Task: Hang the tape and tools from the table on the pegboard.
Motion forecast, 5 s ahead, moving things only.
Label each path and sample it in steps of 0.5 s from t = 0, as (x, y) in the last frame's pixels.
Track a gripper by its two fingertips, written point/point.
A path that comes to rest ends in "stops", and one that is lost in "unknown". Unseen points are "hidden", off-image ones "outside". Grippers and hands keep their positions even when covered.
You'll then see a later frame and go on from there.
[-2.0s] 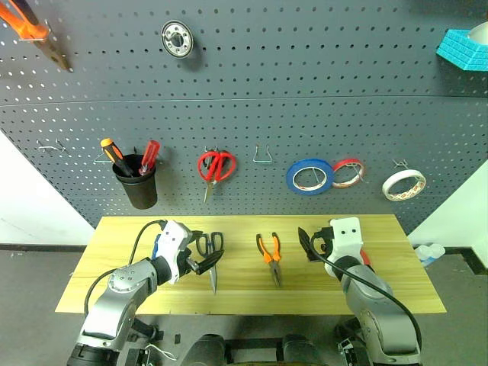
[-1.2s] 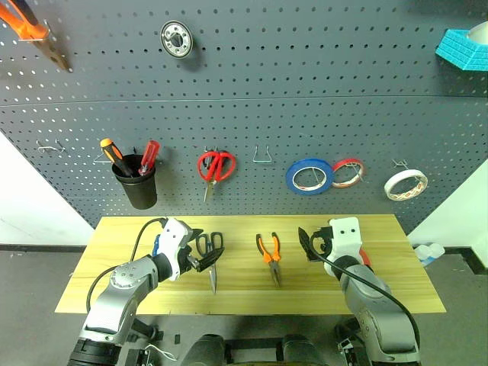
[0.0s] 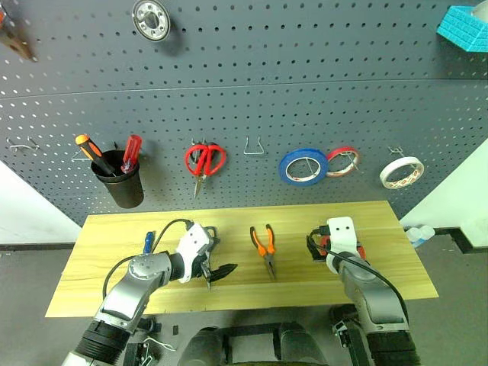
wide red tape roll: (343, 250) (343, 246) (345, 246) (345, 245) (345, 245) (342, 246) (343, 246) (344, 248) (347, 249) (351, 248) (362, 244)
left gripper: (220, 239)/(238, 265) (227, 236)/(243, 263) (224, 239)/(240, 265) (223, 238)/(239, 265) (220, 240)/(237, 266) (221, 239)/(238, 265) (222, 237)/(239, 263) (224, 235)/(241, 260) (227, 233)/(244, 258) (227, 230)/(244, 255) (225, 224)/(242, 249)
right gripper: (307, 236)/(342, 233) (308, 241)/(342, 238) (315, 239)/(348, 238) (313, 244)/(345, 242) (313, 244)/(344, 242) (320, 246)/(329, 245) (320, 246)/(329, 246) (321, 248)/(330, 247) (324, 249)/(332, 249) (327, 249)/(335, 248) (337, 245)/(345, 245)

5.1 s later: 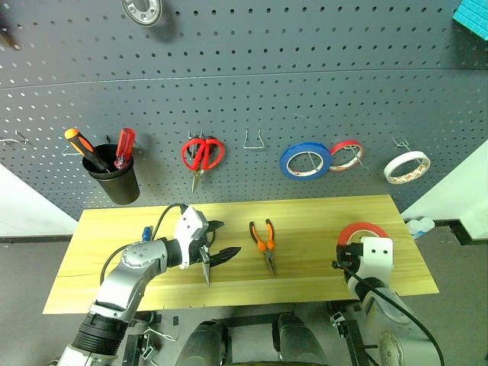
wide red tape roll: (364, 243) (387, 227) (390, 197) (366, 171) (352, 162) (348, 163) (345, 165) (342, 164) (341, 162) (344, 162) (346, 164)
left gripper: (224, 223)/(241, 248) (226, 219)/(242, 243) (224, 217)/(242, 241) (224, 209)/(242, 233) (230, 214)/(247, 240) (230, 214)/(247, 240) (230, 214)/(247, 241) (229, 214)/(247, 241) (229, 213)/(247, 240) (227, 216)/(246, 242) (220, 233)/(238, 258)
right gripper: (339, 245)/(347, 244) (357, 226)/(368, 226) (354, 196)/(369, 197) (332, 174)/(346, 175) (321, 168)/(335, 167) (319, 169)/(333, 168) (318, 170)/(330, 169) (316, 169)/(328, 169) (313, 166)/(331, 165) (306, 170)/(348, 166) (308, 191)/(348, 190)

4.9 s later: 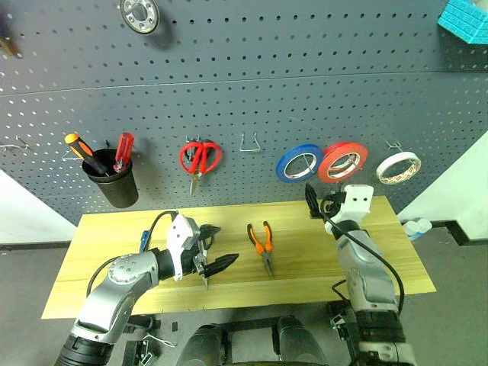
wide red tape roll: (342, 162) (352, 160) (359, 156) (363, 152) (364, 149) (366, 147) stops
orange-handled pliers: (263, 247) (265, 244) (267, 240) (267, 236) (266, 235) stops
left gripper: (221, 228)/(239, 255) (209, 241)/(229, 265) (196, 252)/(218, 274) (191, 258)/(214, 279) (193, 259)/(216, 280) (194, 260)/(218, 281) (193, 262)/(218, 283) (193, 264)/(219, 285) (195, 265)/(220, 286) stops
right gripper: (307, 184)/(347, 182) (289, 206)/(327, 203) (266, 224)/(302, 220) (255, 231)/(289, 226) (251, 231)/(286, 226) (247, 230)/(284, 226) stops

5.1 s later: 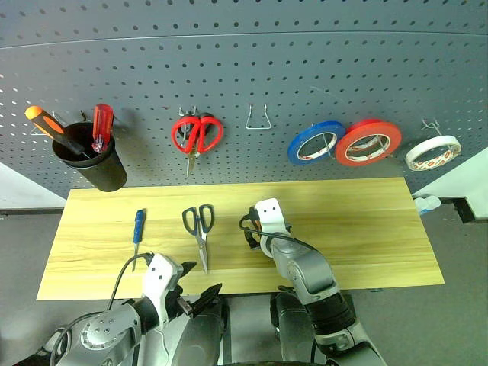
wide red tape roll: (368, 144) (368, 144) (366, 143) (362, 140) (368, 137) (371, 134) (372, 133) (373, 133) (372, 133) (373, 133) (369, 137)
orange-handled pliers: (265, 231) (265, 231) (265, 231) (262, 230) (262, 226) (262, 224) (262, 224) (262, 223) (262, 224) (270, 226) (285, 226)
left gripper: (197, 262)/(222, 283) (197, 261)/(223, 281) (197, 262)/(223, 283) (198, 269)/(223, 291) (198, 278)/(225, 299) (196, 282)/(223, 305) (197, 283)/(224, 306) (197, 284)/(225, 306) (199, 277)/(226, 300) (195, 262)/(221, 285) (187, 245)/(215, 269)
right gripper: (245, 232)/(284, 226) (246, 229)/(286, 222) (246, 231)/(287, 224) (250, 234)/(289, 227) (251, 236)/(290, 230) (250, 236)/(289, 230) (253, 235)/(282, 230) (257, 234)/(273, 232) (258, 234)/(271, 232) (265, 234)/(279, 231) (278, 232)/(293, 230)

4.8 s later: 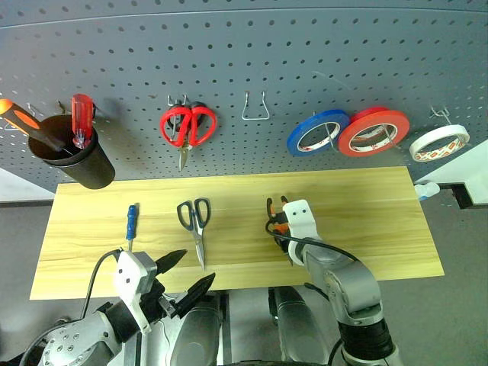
wide red tape roll: (374, 133) (361, 142) (348, 151) (348, 158) stops
orange-handled pliers: (281, 227) (290, 224) (295, 222) (279, 206) (264, 168) (250, 126) (242, 99) (245, 92) (247, 91) (249, 93) (260, 86)
left gripper: (187, 250)/(215, 273) (189, 238)/(215, 264) (191, 226)/(215, 254) (189, 219)/(214, 246) stops
right gripper: (275, 233)/(290, 231) (283, 230)/(298, 228) (287, 227)/(303, 224) (268, 213)/(287, 205) (252, 175)/(272, 167) (235, 133)/(258, 127) (225, 105)/(250, 100) (229, 97)/(253, 93) (231, 96)/(255, 93) (234, 97)/(258, 94) (245, 90)/(270, 86)

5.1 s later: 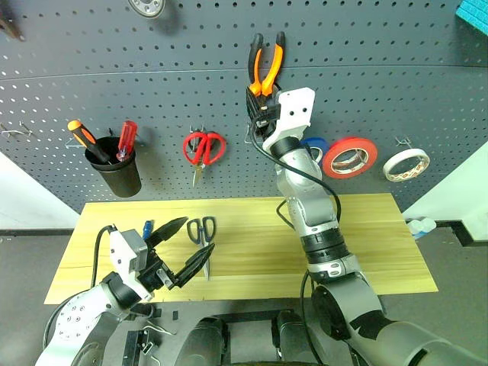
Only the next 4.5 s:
orange-handled pliers: (263, 84) (261, 97) (260, 112) (258, 128) (258, 128) (257, 128) (257, 128) (258, 126) stops
left gripper: (188, 217)/(215, 243) (188, 217)/(214, 244) (189, 217)/(215, 243) (191, 217)/(217, 242) (186, 220)/(212, 240) (180, 223)/(206, 237) (166, 223)/(197, 230) (165, 234)/(202, 240) (173, 239)/(208, 244) (181, 239)/(214, 243)
right gripper: (247, 88)/(272, 85) (246, 100)/(270, 97) (246, 109)/(276, 102) (247, 118)/(283, 107) (258, 159)/(290, 140) (266, 205)/(292, 179) (267, 232)/(290, 203) (261, 231)/(285, 203) (261, 238)/(284, 209) (262, 249)/(284, 218)

